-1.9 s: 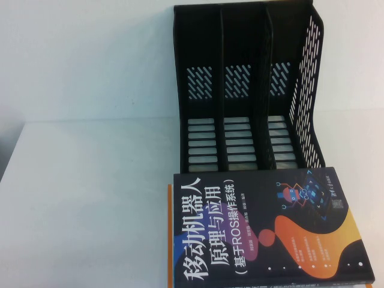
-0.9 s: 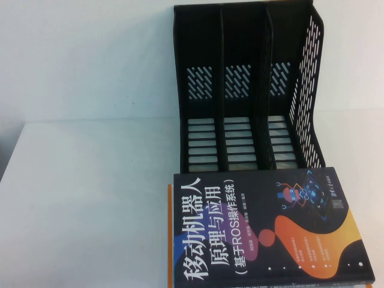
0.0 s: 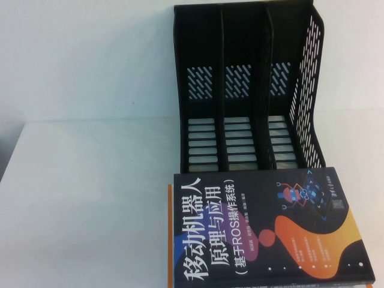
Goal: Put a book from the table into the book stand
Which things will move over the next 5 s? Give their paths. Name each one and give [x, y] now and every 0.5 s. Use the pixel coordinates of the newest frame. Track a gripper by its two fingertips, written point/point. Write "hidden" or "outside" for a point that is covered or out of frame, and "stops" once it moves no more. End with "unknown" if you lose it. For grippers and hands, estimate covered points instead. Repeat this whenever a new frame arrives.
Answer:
dark book with orange and purple cover art: [265, 229] [265, 229] [265, 229] [261, 229] [245, 229] [239, 225] [223, 229] [209, 223] [201, 217] [197, 216] [197, 216]
robot's left gripper: outside outside [62, 233]/[62, 233] [95, 229]/[95, 229] [107, 234]/[110, 230] [132, 246]/[144, 225] [141, 233]/[151, 210] [143, 241]/[153, 218] [149, 239]/[156, 215] [132, 232]/[137, 206] [135, 237]/[140, 210]
robot's right gripper: outside outside outside [360, 223]/[360, 223] [337, 220]/[337, 220] [330, 211]/[330, 211] [312, 222]/[312, 222] [298, 216]/[298, 216] [285, 218]/[285, 218] stops

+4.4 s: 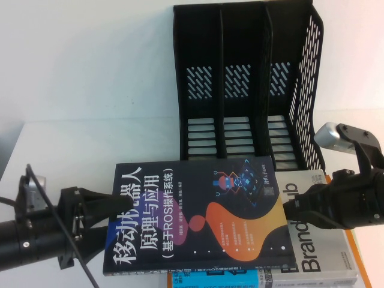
dark book with orange and purple cover art: [197, 217] [197, 216] [197, 215] [197, 215] [172, 153] [147, 92] [122, 30] [151, 47] [165, 79] [168, 90] [176, 91]
robot's left gripper: [139, 232]/[144, 207] [132, 238]/[138, 212] [159, 245]/[166, 220] [163, 232]/[164, 227] [151, 181]/[153, 177] [134, 140]/[137, 136] outside [142, 20]/[148, 15] [155, 61]/[161, 58] [169, 68]/[176, 66] [173, 82]/[179, 80]
robot's right gripper: [285, 218]/[285, 218] [284, 218]/[284, 218] [284, 218]/[284, 218] [285, 217]/[285, 217] [327, 208]/[328, 208] [335, 203]/[335, 203] [335, 204]/[335, 204] [334, 205]/[334, 205] [343, 201]/[343, 201] [349, 198]/[349, 198] [350, 202]/[350, 202]

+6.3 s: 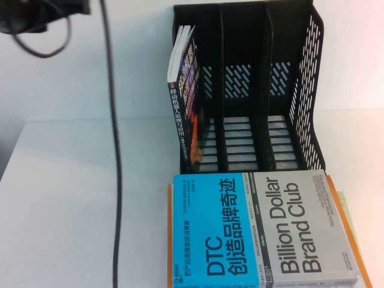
robot's left gripper: [63, 11]/[63, 11] [10, 91]/[10, 91] [1, 153]/[1, 153] [8, 161]/[8, 161] [8, 160]/[8, 160] [8, 208]/[9, 208] outside outside outside outside outside

